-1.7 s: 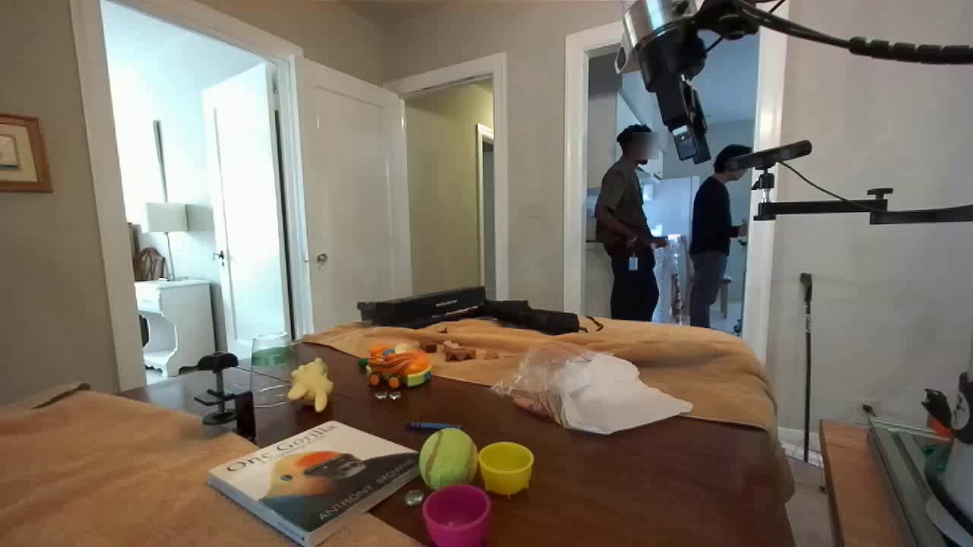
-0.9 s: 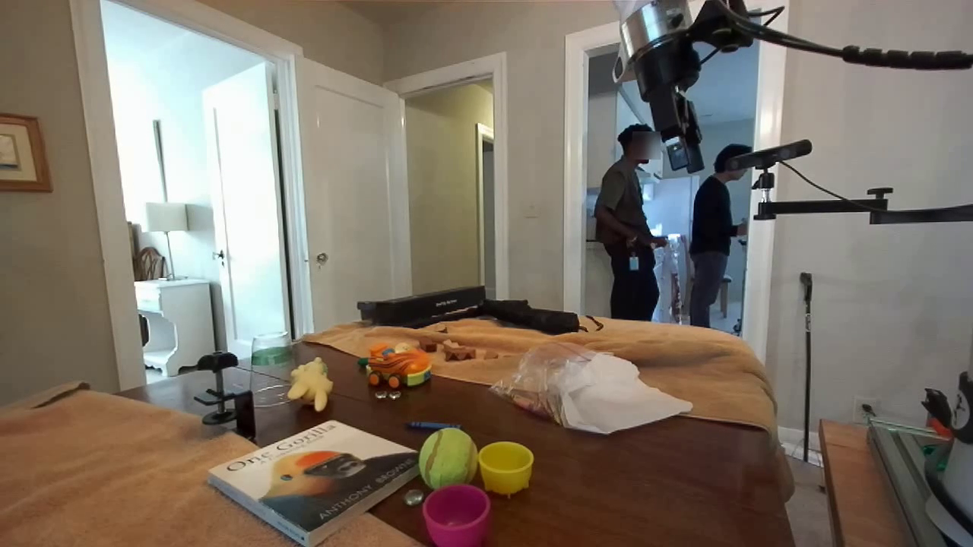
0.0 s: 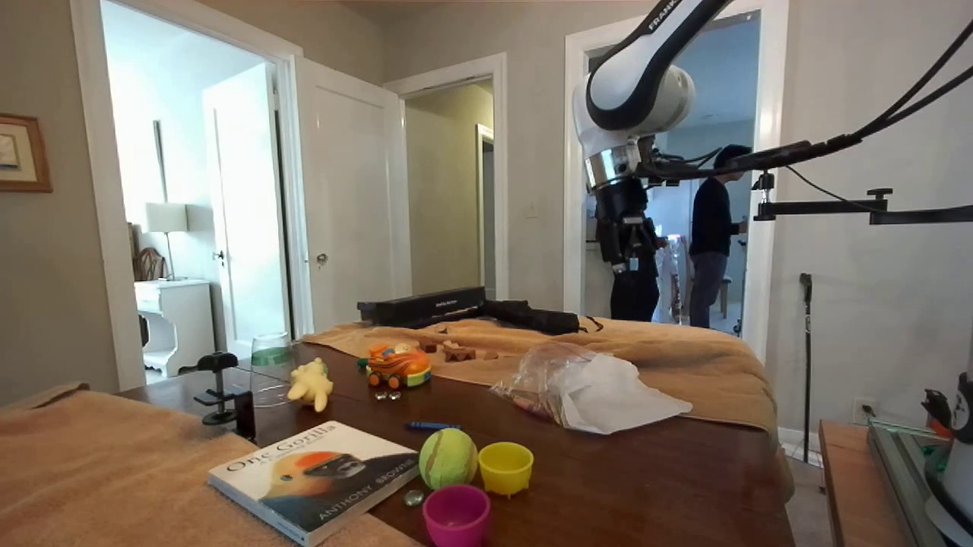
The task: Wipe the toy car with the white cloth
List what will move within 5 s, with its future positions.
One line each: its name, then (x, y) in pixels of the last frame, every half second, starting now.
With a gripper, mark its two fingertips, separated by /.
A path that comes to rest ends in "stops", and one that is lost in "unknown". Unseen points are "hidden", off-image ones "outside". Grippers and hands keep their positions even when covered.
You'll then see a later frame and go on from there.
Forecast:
gripper: (651, 277)/(627, 286) (648, 293)/(624, 304) (641, 311)/(618, 328) (639, 338)/(617, 358) (623, 359)/(604, 380) (617, 369)/(605, 390) (619, 383)/(612, 398) (624, 386)/(618, 402) (622, 396)/(621, 400) (620, 397)/(619, 397) (631, 393)/(631, 393)

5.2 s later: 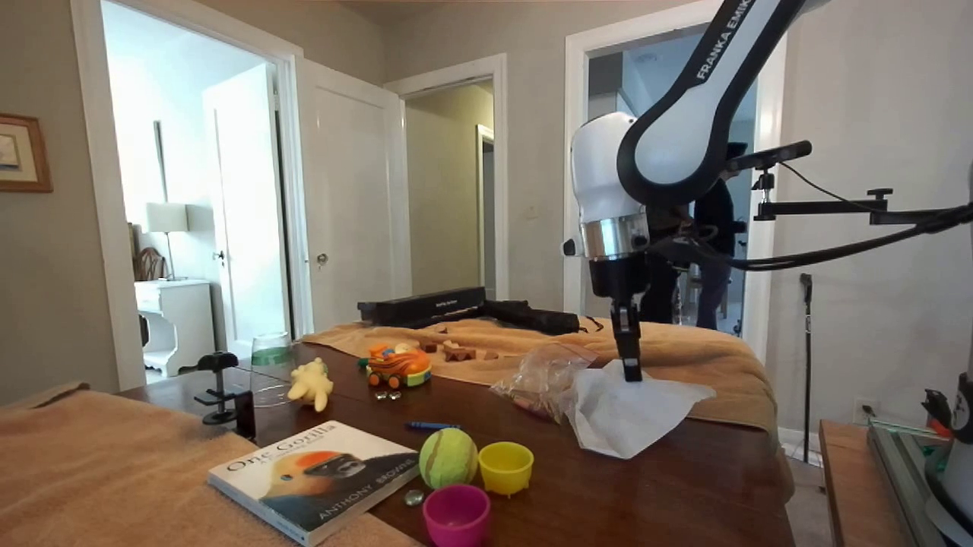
white cloth: (629, 407) (611, 364) (556, 292) (527, 273) (503, 274) (448, 285) (421, 311) (411, 336) (409, 354) (406, 357) (402, 360)
gripper: (632, 380)/(632, 380) (611, 327)/(611, 327) (565, 255)/(565, 256) (538, 242)/(538, 242) (508, 240)/(507, 241) (455, 255)/(455, 255) (424, 283)/(423, 283) (421, 314)/(421, 314) (416, 340)/(415, 340) (406, 350)/(405, 350) (401, 353)/(401, 353)

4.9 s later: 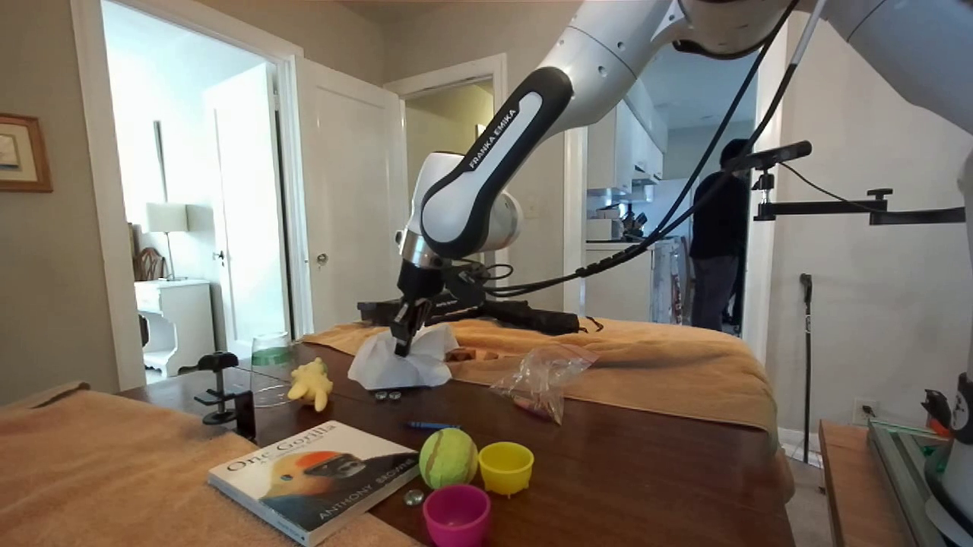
white cloth: (401, 362) (404, 347) (399, 351) (393, 356) (387, 359) (378, 356) (374, 360) (371, 364) (373, 352) stops
orange toy car: (395, 366) (397, 366) (388, 369) (378, 372) (371, 374) stops
gripper: (401, 354)/(400, 354) (415, 332)/(415, 332) (427, 336)/(426, 336) (408, 351)/(408, 351) (395, 354)/(395, 354) (385, 346)/(385, 346) (372, 360)/(371, 360) (366, 372)/(365, 372) (376, 341)/(376, 341) (393, 330)/(393, 330) (380, 347)/(379, 348)

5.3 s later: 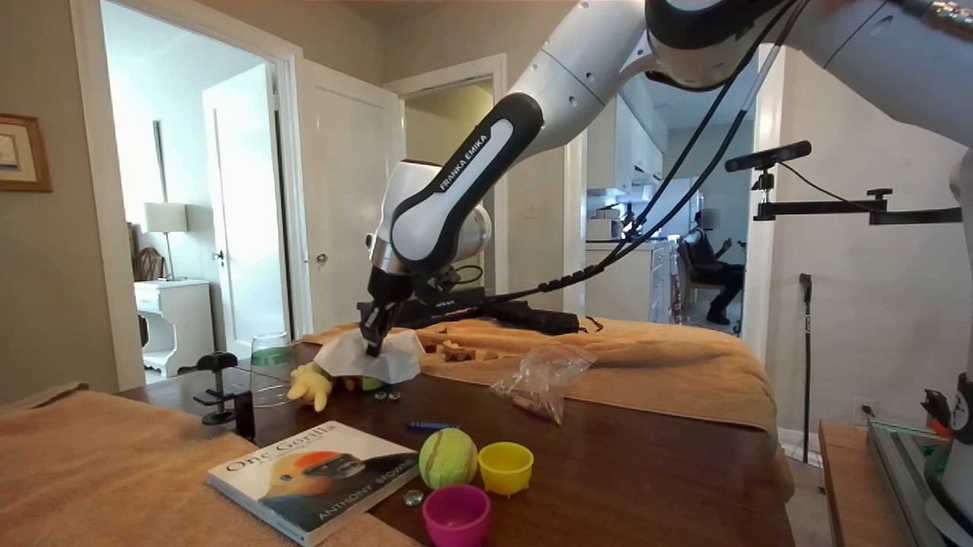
white cloth: (371, 356) (365, 356) (373, 354) (371, 355) (368, 355) (365, 356) (368, 358) (387, 364) (407, 370) (440, 375) (469, 376)
gripper: (373, 353)/(373, 353) (363, 354)/(363, 355) (379, 345)/(379, 345) (387, 344)/(387, 344) (372, 350)/(372, 350) (360, 354)/(360, 354) (366, 351)/(366, 351) (386, 345)/(386, 345) (409, 348)/(409, 348) (454, 352)/(454, 352) (487, 343)/(487, 344)

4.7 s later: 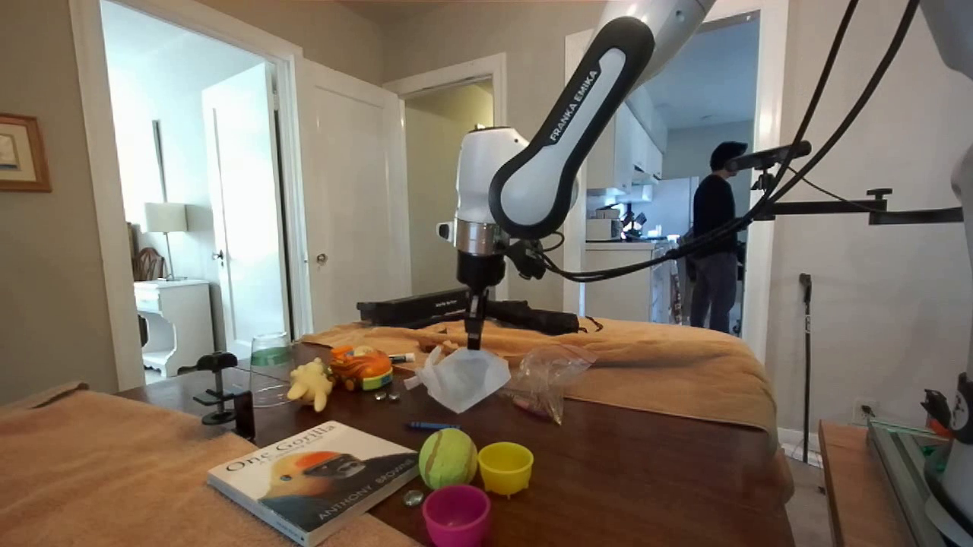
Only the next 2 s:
gripper: (473, 347)/(473, 347) (484, 346)/(484, 346) (478, 374)/(477, 374) (472, 374)/(471, 381) (498, 324)/(491, 342)

